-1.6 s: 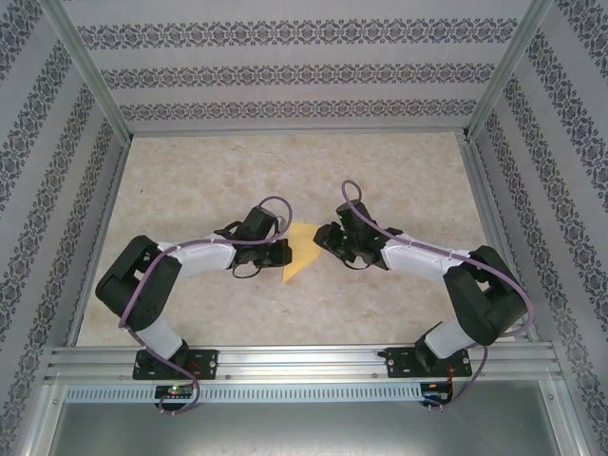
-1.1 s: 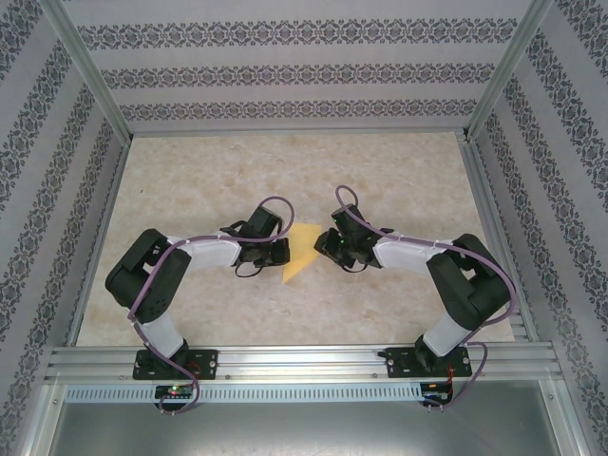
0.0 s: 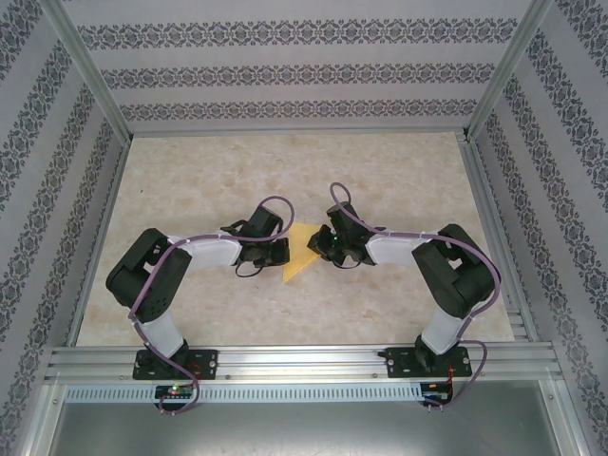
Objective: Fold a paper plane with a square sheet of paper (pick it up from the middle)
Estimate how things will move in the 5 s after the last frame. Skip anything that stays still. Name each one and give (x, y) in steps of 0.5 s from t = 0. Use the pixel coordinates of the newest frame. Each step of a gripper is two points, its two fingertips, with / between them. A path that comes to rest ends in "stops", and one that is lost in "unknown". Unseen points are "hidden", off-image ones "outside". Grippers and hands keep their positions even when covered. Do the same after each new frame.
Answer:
yellow folded paper: (303, 247) (318, 251) (330, 253) (326, 250) (325, 251) (326, 251) (327, 252) (326, 254) (323, 257) stops
robot's left gripper: (285, 258)/(286, 258) (280, 250)/(292, 248) (278, 233)/(296, 234) (291, 250)/(306, 257) (302, 253)/(311, 264) (310, 254)/(314, 262) (311, 256)/(312, 258) (311, 261)/(311, 262) stops
robot's right gripper: (309, 247)/(312, 249) (321, 243)/(321, 244) (333, 236)/(333, 236) (330, 240)/(330, 240) (328, 243)/(328, 244) (329, 244)/(329, 244) (327, 238)/(333, 246) (330, 234)/(343, 244) (327, 249)/(338, 256) (318, 248)/(328, 254) (316, 249)/(327, 255)

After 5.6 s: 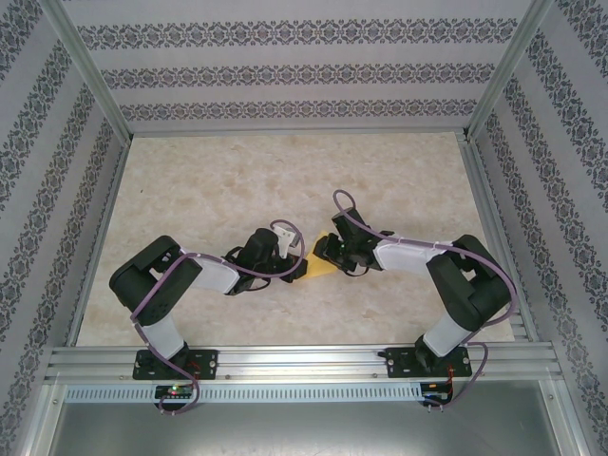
robot's left gripper: (305, 264)/(308, 265) (296, 253)/(306, 255) (302, 255)/(307, 256) (306, 267)/(309, 267) (304, 260)/(307, 260) (304, 257)/(307, 257) (307, 261)/(308, 261) stops

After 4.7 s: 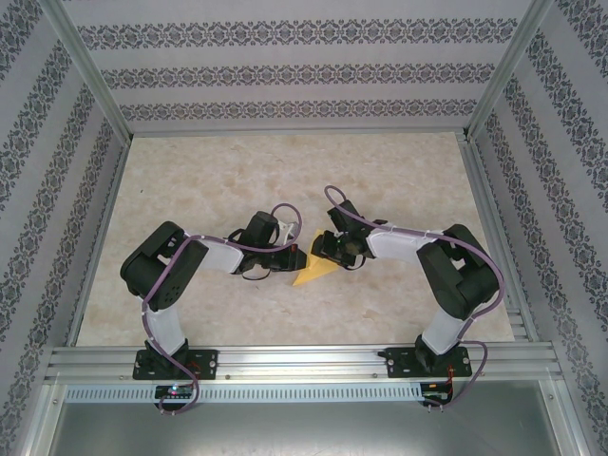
robot's left gripper: (308, 264)/(308, 264) (309, 261)/(310, 261) (305, 273)/(307, 273) (303, 277)/(304, 277) (303, 269)/(305, 269) (304, 277)/(305, 277) (302, 278)/(302, 278) (302, 275)/(303, 275) (307, 269)/(308, 269) stops

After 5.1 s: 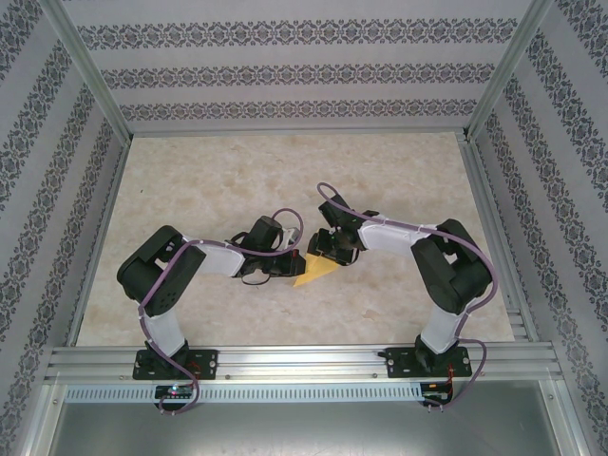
robot's left gripper: (306, 270)/(306, 270) (306, 271)/(306, 271) (306, 271)/(306, 271) (305, 271)/(306, 271) (305, 271)/(305, 271) (305, 271)/(305, 271) (303, 259)/(303, 259) (302, 263)/(302, 263) (296, 268)/(296, 268) stops
robot's right gripper: (313, 254)/(328, 259) (320, 252)/(324, 253) (311, 260)/(311, 261) (313, 257)/(315, 258) (315, 256)/(316, 257) (332, 237)/(334, 238) (311, 253)/(313, 253) (303, 260)/(304, 260) (303, 260)/(304, 260) (303, 260)/(304, 260) (314, 252)/(315, 253)

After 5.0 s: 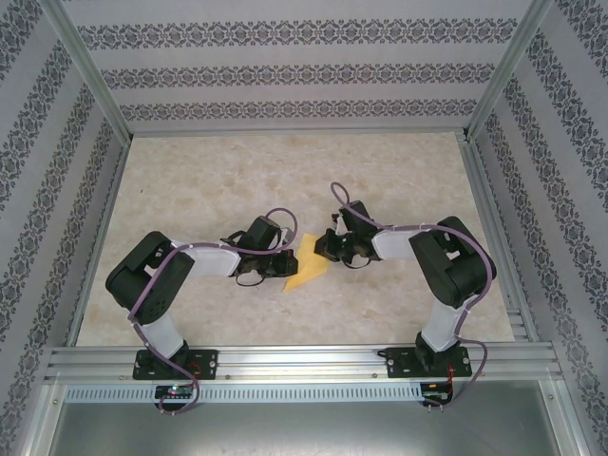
robot's left gripper: (296, 271)/(296, 271) (296, 271)/(296, 271) (296, 271)/(296, 271) (297, 271)/(297, 271) (297, 271)/(298, 271) (299, 272)/(300, 271) (302, 273)/(306, 273) (296, 277)/(299, 277) (293, 278)/(294, 278) (283, 286)/(284, 286) (291, 273)/(292, 273)
robot's right gripper: (315, 252)/(316, 252) (328, 233)/(329, 233) (310, 249)/(311, 249) (328, 236)/(328, 236) (315, 244)/(315, 244) (307, 255)/(307, 255) (305, 253)/(305, 253) stops

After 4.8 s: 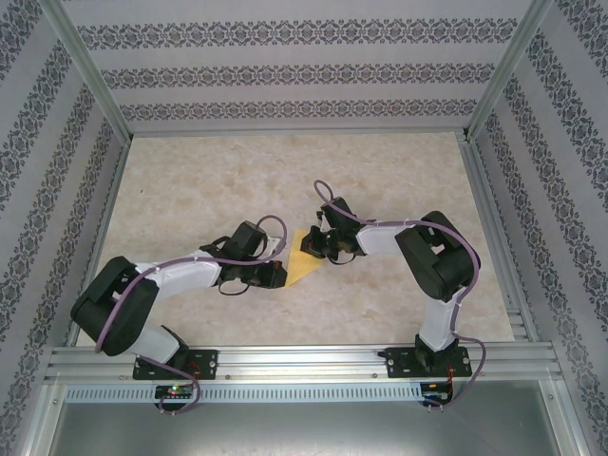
robot's left gripper: (285, 282)/(286, 282) (298, 269)/(299, 269) (295, 272)/(295, 272) (285, 283)/(285, 283) (284, 278)/(284, 278) (288, 276)/(288, 276) (286, 279)/(286, 279) (286, 279)/(286, 279) (285, 279)/(285, 279) (285, 279)/(286, 279) (280, 260)/(291, 260)
robot's right gripper: (302, 251)/(302, 251) (301, 251)/(301, 251) (301, 251)/(301, 251) (301, 251)/(301, 251) (301, 251)/(301, 251) (301, 250)/(302, 250) (295, 259)/(296, 259) (291, 267)/(291, 267) (305, 249)/(305, 249) (321, 229)/(321, 229) (314, 237)/(324, 242)

